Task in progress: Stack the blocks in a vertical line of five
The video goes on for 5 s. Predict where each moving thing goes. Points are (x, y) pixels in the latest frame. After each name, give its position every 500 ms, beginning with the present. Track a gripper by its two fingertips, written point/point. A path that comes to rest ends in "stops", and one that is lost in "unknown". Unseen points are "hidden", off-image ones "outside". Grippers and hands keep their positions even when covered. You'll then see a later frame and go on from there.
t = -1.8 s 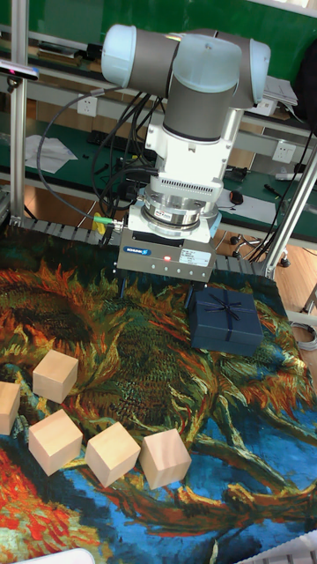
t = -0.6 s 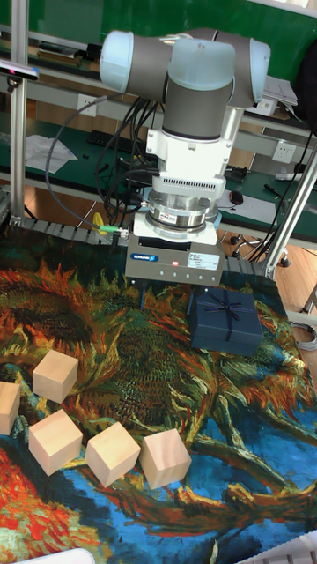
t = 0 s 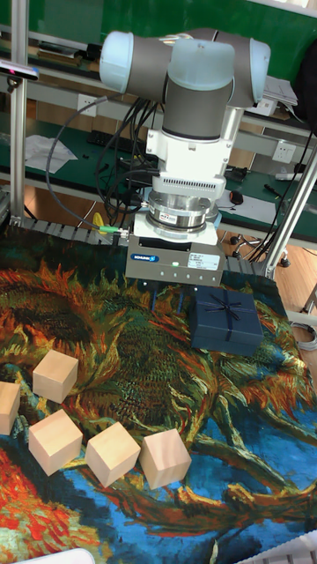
robot gripper: (153, 310)/(179, 313) (163, 312)/(168, 313) (163, 312)/(168, 313) (163, 312)/(168, 313) (163, 312)/(168, 313) (162, 312)/(167, 313) (157, 308)/(162, 309) (152, 303)/(157, 304) (152, 304)/(157, 305) (147, 312)/(152, 313) (145, 315)/(150, 316)

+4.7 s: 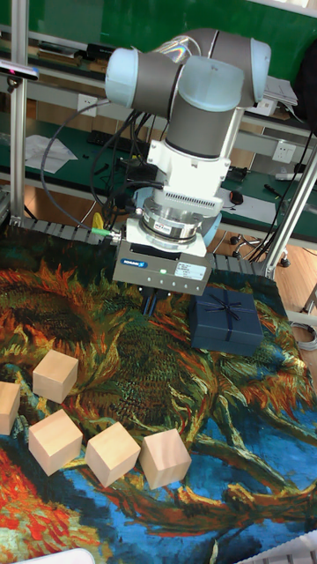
robot gripper: (145, 315)/(150, 316) (144, 315)/(150, 316) (144, 315)/(150, 316) (141, 313)/(147, 314) (142, 312)/(147, 313) (143, 311)/(148, 312) (143, 311)/(148, 312) (137, 316)/(143, 317) (135, 320)/(141, 321) (138, 327)/(144, 328) (136, 381)/(142, 382)

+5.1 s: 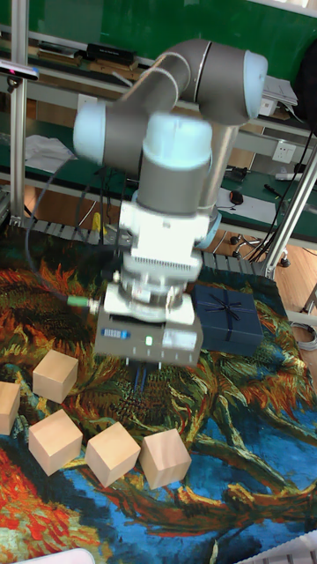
light wooden block: (112, 454) (112, 454) (112, 454) (112, 454) (112, 454) (112, 449) (113, 437) (120, 400) (119, 392) (115, 391) (117, 390)
robot gripper: (136, 392)/(142, 393) (124, 428)/(131, 429) (116, 459)/(122, 460) (118, 468)/(125, 469) (118, 476)/(124, 477) (112, 472)/(119, 473) (109, 458)/(116, 459) (123, 417)/(129, 417) (121, 407)/(127, 407) (116, 405)/(121, 405) (121, 405)/(127, 405)

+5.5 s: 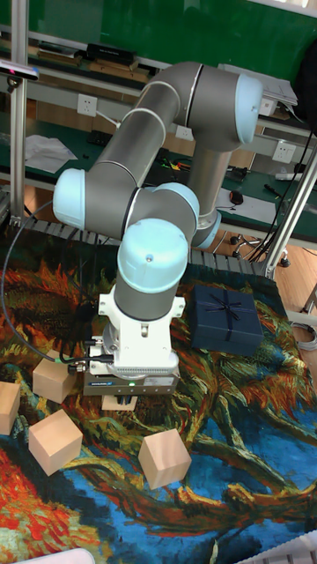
robot gripper: (122, 404)/(127, 404) (117, 405)/(123, 405) (120, 410)/(126, 410) (136, 421)/(142, 421) (153, 439)/(159, 439) (162, 449)/(168, 449) (154, 447)/(176, 443) (145, 445)/(187, 436) (134, 441)/(192, 429) (127, 437)/(191, 425) (131, 440)/(193, 426)

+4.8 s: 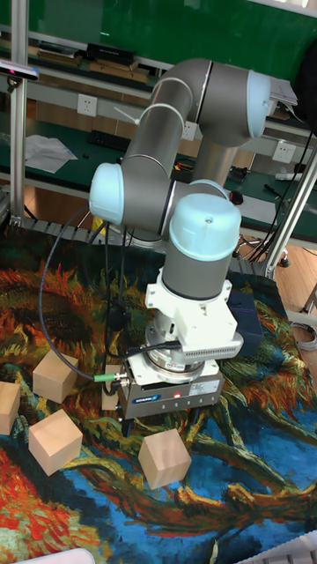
pinkish wooden block: (165, 458) (165, 458) (165, 458) (165, 458) (165, 458) (165, 459) (166, 459) (168, 459) (170, 461) (171, 464) (171, 460)
robot gripper: (127, 437)/(193, 424) (135, 446)/(193, 430) (140, 454)/(194, 438) (145, 462)/(195, 446) (147, 465)/(196, 449) (148, 466)/(196, 450) (147, 463)/(192, 449) (148, 460)/(188, 448) (152, 461)/(188, 450) (153, 465)/(189, 453) (153, 461)/(189, 450)

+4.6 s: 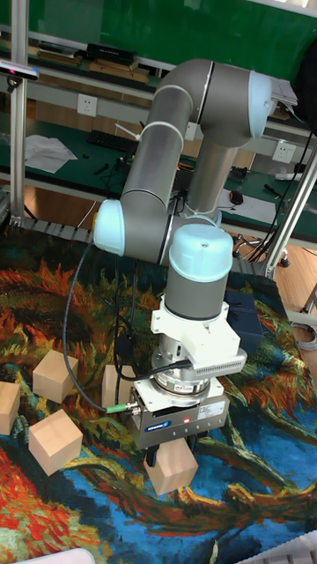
pinkish wooden block: (171, 464) (171, 459) (171, 453) (167, 442) (153, 418) (134, 390) (119, 367) (125, 364) stops
robot gripper: (153, 466)/(189, 454) (153, 460)/(189, 449) (152, 454)/(190, 444) (148, 441)/(186, 432) (134, 417)/(173, 408) (114, 388)/(153, 383) (99, 363)/(138, 363) (106, 359)/(145, 361) (107, 358)/(145, 361) stops

